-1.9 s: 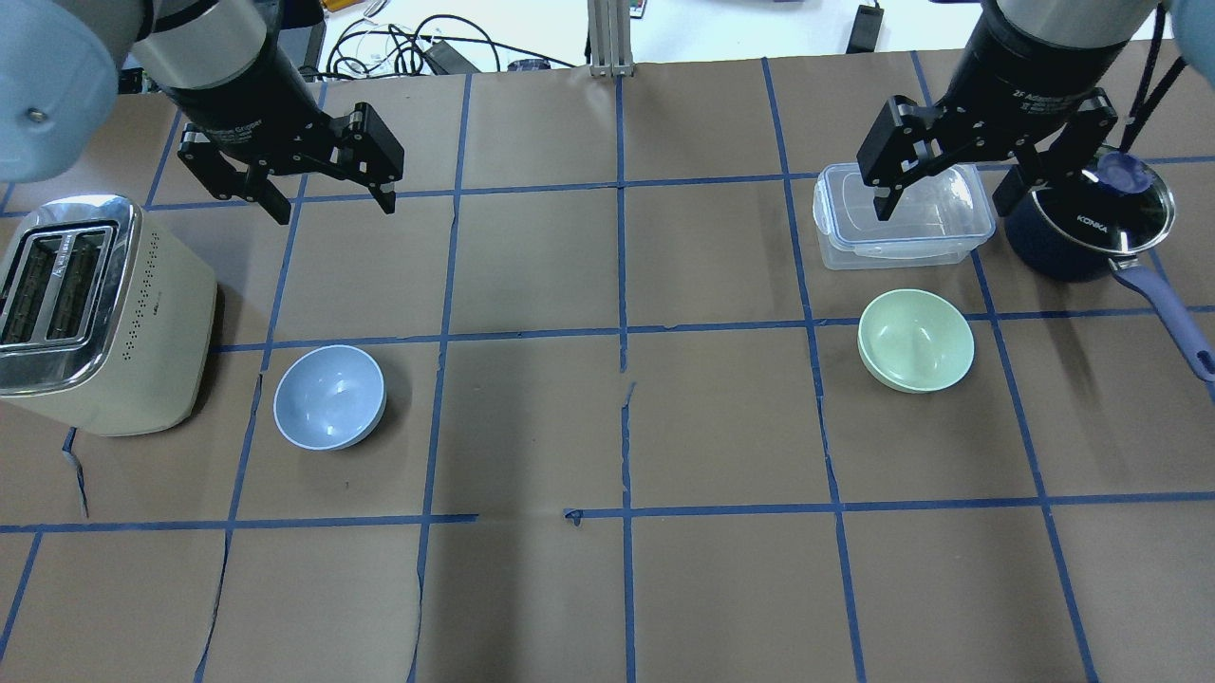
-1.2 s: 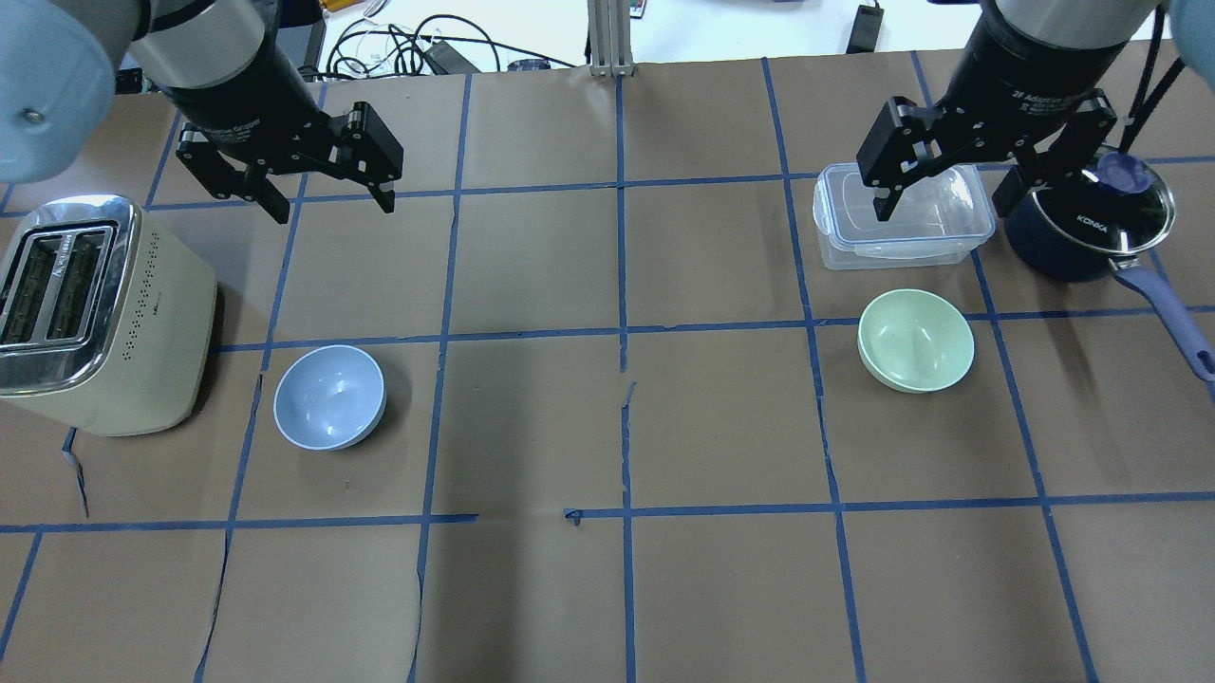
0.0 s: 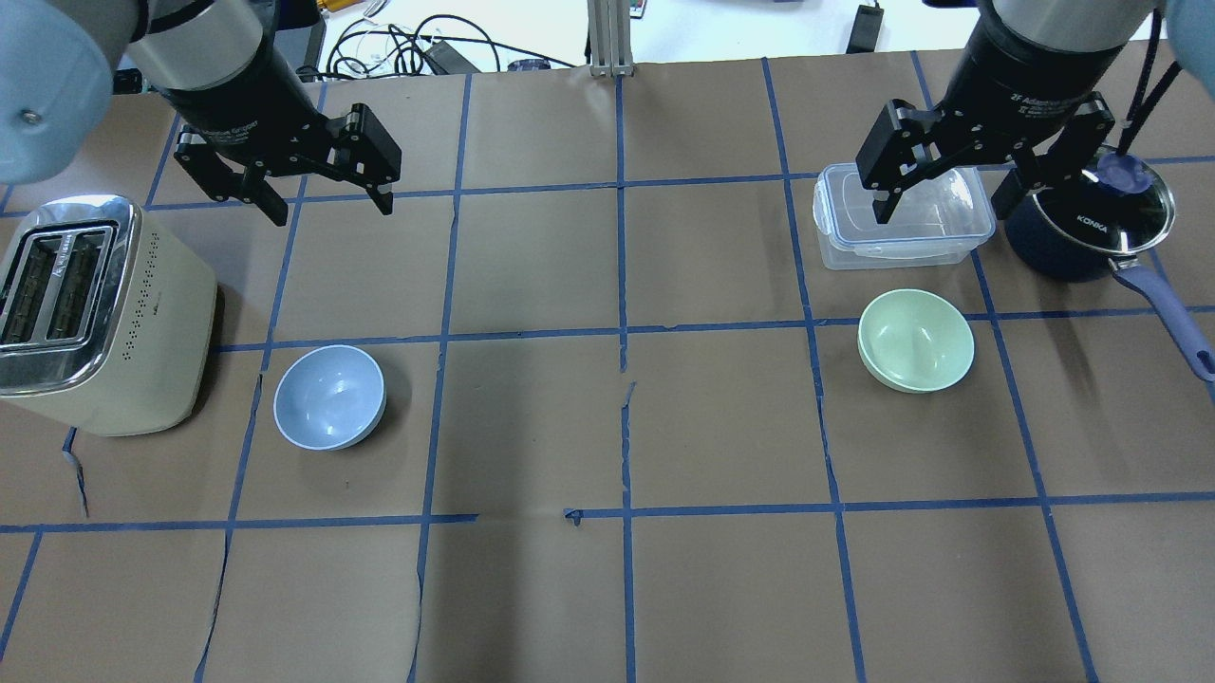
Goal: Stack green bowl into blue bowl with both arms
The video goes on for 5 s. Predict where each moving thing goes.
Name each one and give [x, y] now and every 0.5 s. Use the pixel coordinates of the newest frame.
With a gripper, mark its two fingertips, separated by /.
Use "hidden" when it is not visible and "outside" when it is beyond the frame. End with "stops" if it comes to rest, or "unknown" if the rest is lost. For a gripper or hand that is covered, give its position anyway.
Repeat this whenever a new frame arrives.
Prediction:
blue bowl: [330, 397] [330, 397] [330, 397] [330, 397] [330, 397] [330, 397] [330, 397] [330, 397] [328, 396] [338, 388] [396, 366]
robot's left gripper: [285, 220]/[382, 210] [285, 221]/[382, 212] [285, 221]/[382, 212] [285, 221]/[382, 212] [287, 223]/[384, 214] [307, 282]/[398, 275] [310, 347]/[393, 348] [332, 386]/[405, 391] [362, 403]/[401, 407] [386, 396]/[390, 396] [455, 362]/[458, 362]
robot's right gripper: [882, 215]/[991, 212] [881, 219]/[989, 215] [880, 219]/[989, 216] [880, 218]/[989, 215] [873, 219]/[976, 215] [849, 250]/[937, 247] [847, 292]/[927, 291] [842, 315]/[918, 316] [836, 334]/[908, 334] [834, 352]/[902, 353] [868, 361]/[892, 362]

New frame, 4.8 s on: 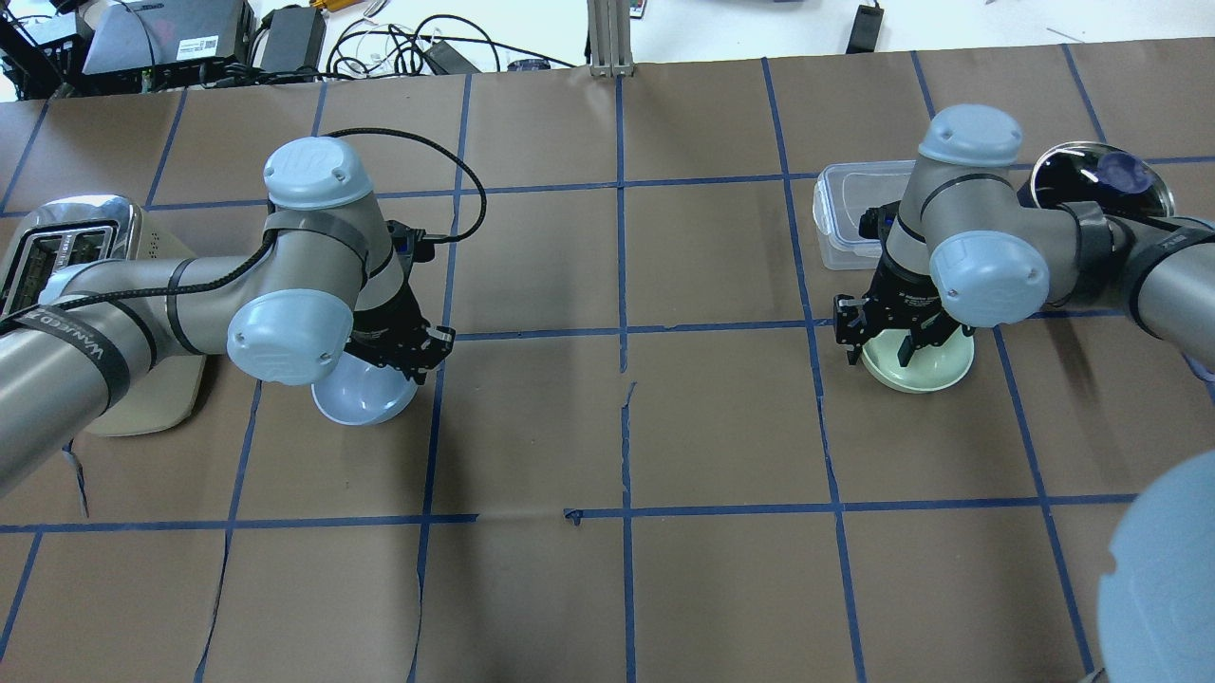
blue bowl: [364, 374] [445, 353] [525, 332] [600, 312] [619, 311] stops
green bowl: [915, 341] [932, 327] [949, 313] [965, 299] [968, 296] [967, 293] [952, 274] [897, 248] [791, 235] [696, 237] [655, 254]
robot's left gripper: [418, 376]/[422, 376] [519, 359]/[523, 359] [609, 362]/[613, 362] [650, 315]/[653, 316] [656, 321]/[670, 322] [622, 286]/[690, 292] [539, 252]/[623, 255] [406, 268]/[498, 274] [319, 270]/[415, 270] [319, 252]/[414, 246] [317, 254]/[412, 248]
robot's right gripper: [853, 359]/[900, 361] [880, 354]/[886, 355] [892, 326]/[898, 326] [900, 302]/[905, 302] [903, 299]/[908, 299] [902, 296]/[907, 296] [895, 277]/[900, 277] [830, 251]/[835, 251] [730, 230]/[735, 231] [631, 240]/[635, 241] [599, 256]/[603, 256]

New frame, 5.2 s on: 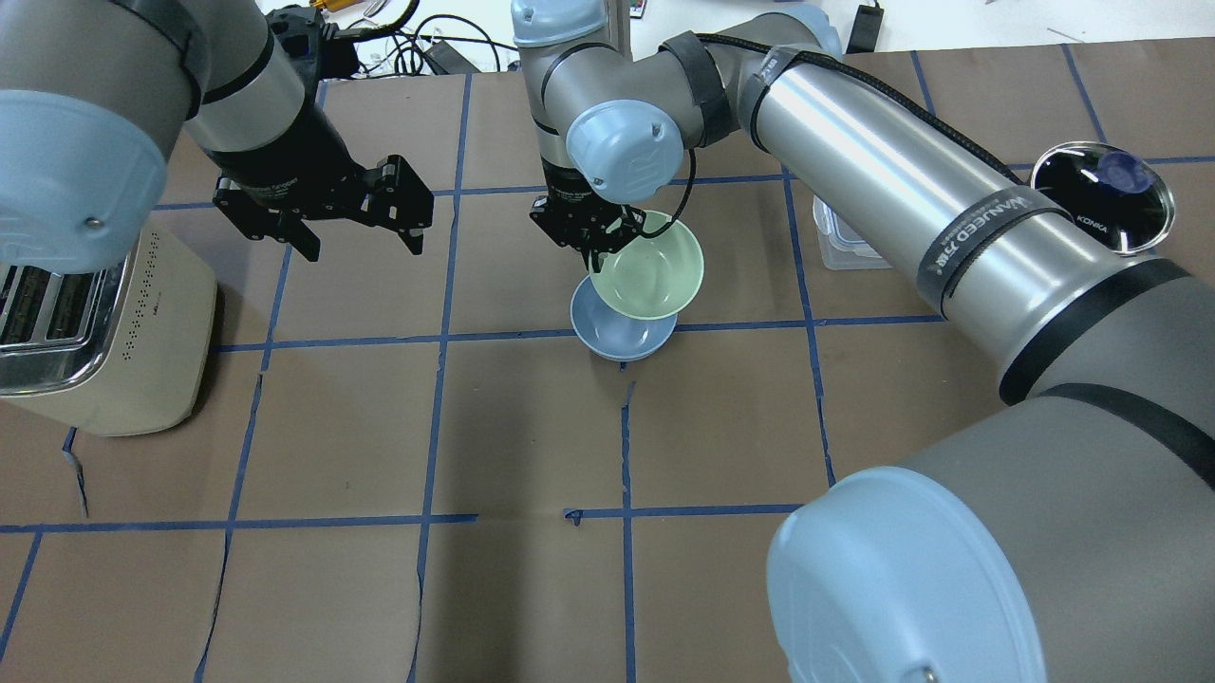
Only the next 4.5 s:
green bowl: [645, 264] [635, 281] [624, 301] stops
robot's right gripper: [594, 266]/[598, 267] [582, 282]/[587, 283] [581, 294]/[585, 295] [560, 277]/[610, 286] [619, 201]/[693, 219] [721, 192]/[805, 204] [846, 217]/[939, 222] [882, 225]/[985, 228] [872, 230]/[978, 230] [870, 231]/[977, 232]

